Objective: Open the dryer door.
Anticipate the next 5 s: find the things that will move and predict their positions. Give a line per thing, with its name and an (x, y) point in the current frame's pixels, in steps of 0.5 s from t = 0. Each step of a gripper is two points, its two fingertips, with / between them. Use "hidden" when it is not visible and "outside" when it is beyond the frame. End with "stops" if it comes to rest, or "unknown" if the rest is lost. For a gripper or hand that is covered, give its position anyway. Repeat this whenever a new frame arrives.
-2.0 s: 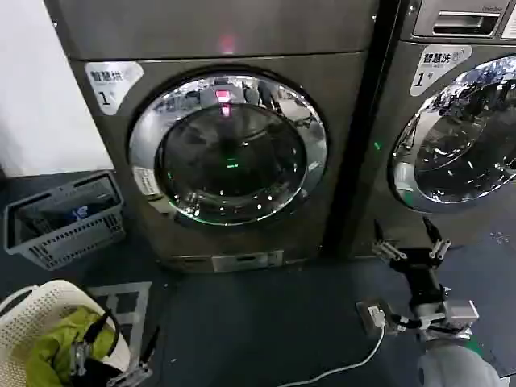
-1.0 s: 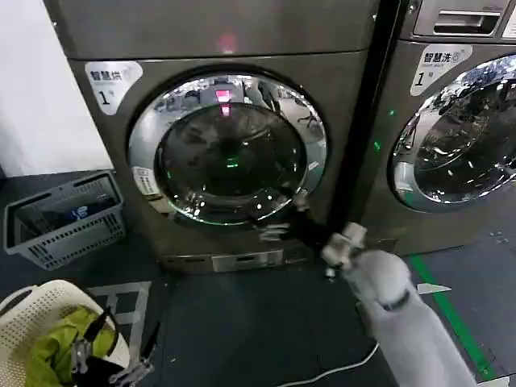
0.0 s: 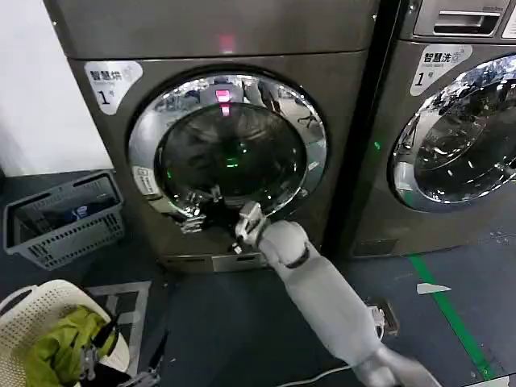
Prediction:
round chrome-rimmed glass dryer door: (228, 149) (228, 149) (228, 149) (228, 149) (223, 156) (225, 167) (226, 179) (227, 191) (234, 199) (237, 202) (253, 210)
left gripper: (119, 314)/(168, 331) (119, 316)/(167, 332) (119, 316)/(167, 333) (120, 315)/(167, 331) (115, 314)/(161, 330) (100, 292)/(143, 306) (85, 270)/(125, 283) (71, 248)/(107, 260) (82, 218)/(116, 237) (119, 204)/(144, 230) (167, 215)/(185, 247)
right gripper: (168, 216)/(196, 185) (151, 211)/(178, 179) (146, 210)/(172, 177) (139, 214)/(164, 181) (127, 234)/(150, 194) (142, 259)/(157, 215) (158, 284)/(163, 236) (173, 309)/(170, 257) (204, 316)/(195, 265) (242, 305)/(235, 258) (325, 265)/(337, 230)

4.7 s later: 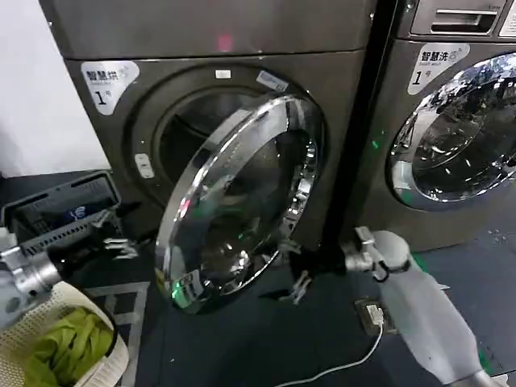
round chrome-rimmed glass dryer door: (237, 202) (264, 216) (295, 229) (342, 238) (388, 234) (417, 209) (422, 186) (420, 179) stops
left gripper: (139, 203)/(160, 231) (186, 222)/(202, 257) (232, 239)/(245, 280) (282, 243)/(297, 287) (339, 239)/(357, 286) (382, 219)/(404, 259) (411, 199)/(440, 236) (431, 194)/(458, 232) (434, 199)/(456, 243) (367, 210)/(389, 257) (264, 247)/(272, 299)
right gripper: (259, 296)/(256, 252) (369, 245)/(391, 215) (456, 204)/(500, 185) outside outside outside outside outside outside outside outside

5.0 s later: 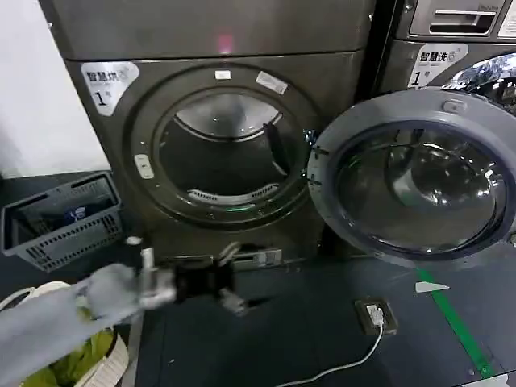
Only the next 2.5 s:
left gripper: (264, 247)/(272, 299) (185, 276)/(180, 328) (106, 305)/(89, 357) (71, 302)/(51, 349) (63, 299)/(43, 345) (59, 301)/(39, 346)

